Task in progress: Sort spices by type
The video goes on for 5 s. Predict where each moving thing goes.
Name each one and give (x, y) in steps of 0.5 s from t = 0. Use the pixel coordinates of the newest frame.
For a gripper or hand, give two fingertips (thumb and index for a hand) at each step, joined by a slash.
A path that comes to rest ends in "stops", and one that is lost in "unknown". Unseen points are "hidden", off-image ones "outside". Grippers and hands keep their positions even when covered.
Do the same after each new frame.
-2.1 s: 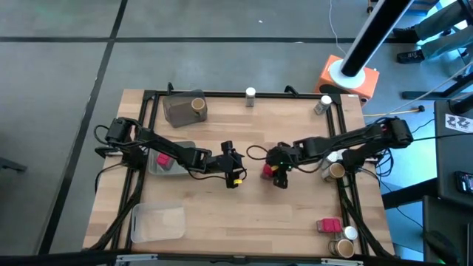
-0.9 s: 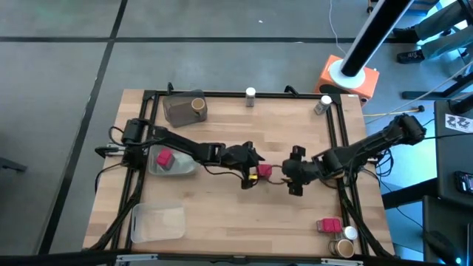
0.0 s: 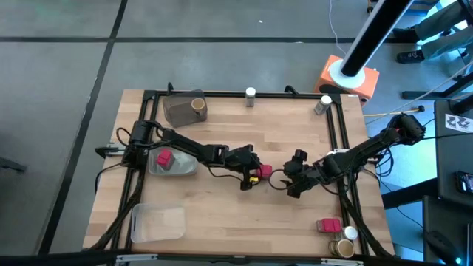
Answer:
spice tin with red lid: (264, 171) (257, 167) (225, 151) (192, 150) (178, 152) (178, 153) (178, 154) (177, 155) stops
robot's left gripper: (263, 166)/(263, 175) (255, 160)/(256, 170) (219, 145)/(224, 154) (185, 147)/(193, 154) (172, 149)/(181, 154) (175, 152)/(183, 157) (176, 153)/(184, 158) (173, 152)/(183, 158) (170, 148)/(182, 156) (189, 150)/(198, 161) (204, 152)/(211, 164)
robot's right gripper: (280, 180)/(284, 166) (275, 176)/(279, 162) (268, 177)/(273, 164) (268, 176)/(273, 163) (268, 176)/(273, 163) (268, 178)/(273, 165) (268, 177)/(273, 164) (268, 177)/(273, 164) (269, 185)/(272, 172) (269, 187)/(272, 173) (282, 162)/(288, 148)

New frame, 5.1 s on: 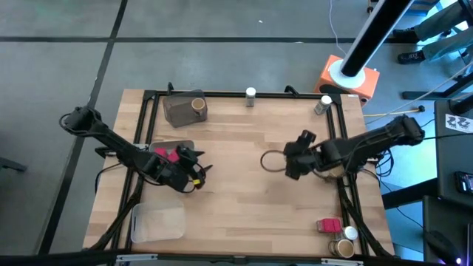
spice jar with white cap: hidden (330, 159) (330, 159) (330, 159) (330, 159) (330, 159) (330, 159) (324, 160) (297, 167) (270, 173) (253, 177)
robot's left gripper: (206, 153)/(213, 165) (207, 151)/(214, 163) (206, 149)/(214, 160) (206, 149)/(214, 160) (206, 149)/(214, 160) (206, 149)/(213, 160) (205, 149)/(213, 160) (205, 149)/(213, 160) (209, 152)/(216, 165) (226, 165)/(229, 179) (239, 177)/(239, 177)
robot's right gripper: (286, 157)/(293, 143) (311, 147)/(321, 136) (321, 153)/(333, 145) (324, 160)/(336, 152) (322, 159)/(334, 151) (325, 159)/(337, 150) (321, 166)/(333, 157) (320, 166)/(327, 160) (293, 165)/(297, 157) (269, 174)/(270, 164) (259, 180)/(259, 169)

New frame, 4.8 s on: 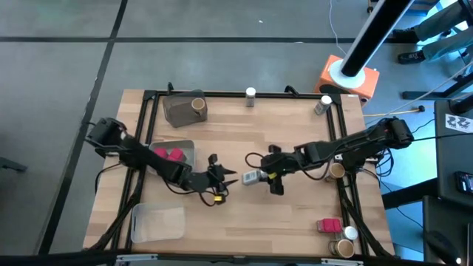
spice jar with white cap: (253, 177) (251, 177) (248, 178) (251, 179) (251, 178) (251, 178) (252, 178) (252, 177) (252, 177) (252, 179) (230, 186)
robot's left gripper: (237, 173)/(239, 179) (240, 177)/(240, 177) (240, 177)/(240, 177) (227, 179)/(227, 179) (227, 176)/(227, 176) (229, 173)/(230, 176) (239, 169)/(241, 182) (255, 165)/(256, 179) (257, 172)/(256, 185) (257, 176)/(256, 185) (245, 183)/(245, 194)
robot's right gripper: (260, 180)/(260, 169) (256, 178)/(257, 168) (248, 181)/(248, 171) (251, 182)/(251, 171) (252, 180)/(252, 169) (251, 183)/(251, 169) (270, 186)/(270, 171) (271, 185)/(273, 171) (270, 182)/(272, 169) stops

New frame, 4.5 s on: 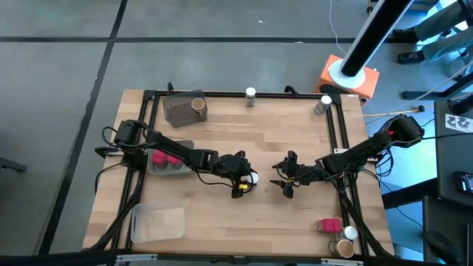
spice jar with white cap: (252, 179) (230, 186) (209, 193) (188, 200) (169, 208) (163, 210) (159, 211) (156, 213) stops
robot's left gripper: (257, 176)/(256, 185) (245, 183)/(245, 194) (218, 189)/(219, 200) (192, 194)/(192, 205) (172, 205)/(173, 215) (166, 208)/(167, 218) (159, 207)/(160, 217) (161, 208)/(161, 218) (158, 206)/(160, 219) (164, 196)/(165, 208) (184, 163)/(189, 174)
robot's right gripper: (270, 181)/(272, 168) (270, 180)/(273, 167) (269, 177)/(273, 164) (269, 176)/(273, 163) (269, 175)/(273, 162) (269, 173)/(274, 161) stops

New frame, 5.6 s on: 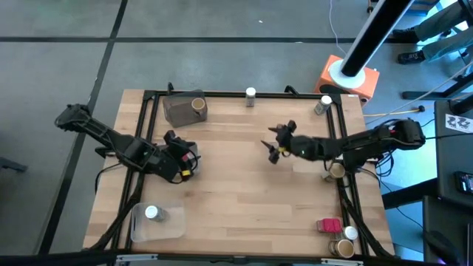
spice jar with white cap: (251, 97) (251, 97) (251, 97) (251, 97) (251, 97) (251, 97) hidden hidden (228, 169) (227, 186) (226, 186)
hand holding a black controller: outside outside outside (269, 246)/(280, 235) (267, 246)/(278, 236) (265, 250)/(276, 240) (259, 260)/(269, 253) outside outside outside outside
robot's left gripper: (195, 145)/(201, 156) (194, 152)/(199, 163) (195, 151)/(200, 161) (195, 151)/(200, 161) (195, 151)/(200, 161) (195, 151)/(200, 161) (196, 152)/(201, 161) (197, 156)/(202, 166) (196, 163)/(200, 174) stops
robot's right gripper: (261, 139)/(268, 127) (258, 109)/(265, 98) (246, 90)/(255, 81) (246, 89)/(257, 80) (246, 95)/(256, 86) (249, 94)/(256, 88) (241, 106)/(246, 99) (228, 141)/(230, 132) (226, 177)/(225, 167) (225, 191)/(223, 181) (224, 191)/(223, 176)

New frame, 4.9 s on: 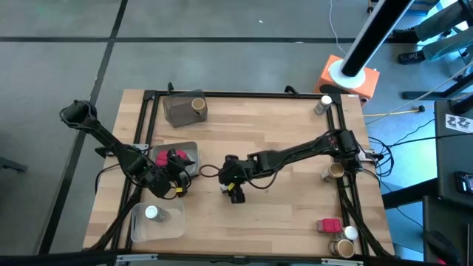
spice jar with white cap: (225, 186) (227, 186) (227, 186) (227, 186) (226, 186) (226, 186) (206, 195) (183, 197) (173, 204) (171, 206) (167, 210)
robot's left gripper: (196, 164)/(199, 175) (199, 163)/(203, 174) (215, 168)/(215, 185) (232, 175)/(231, 191) (232, 180)/(231, 194) (231, 183)/(230, 193) (213, 191)/(211, 201) (188, 194)/(186, 204) (178, 200)/(177, 210) (176, 200)/(176, 210) (169, 205)/(170, 215)
robot's right gripper: (223, 191)/(222, 177) (240, 189)/(239, 173) (254, 186)/(256, 171) (261, 185)/(264, 171) (259, 184)/(263, 170) (258, 183)/(262, 170) (257, 184)/(261, 170) (255, 183)/(260, 170) (251, 181)/(256, 168) stops

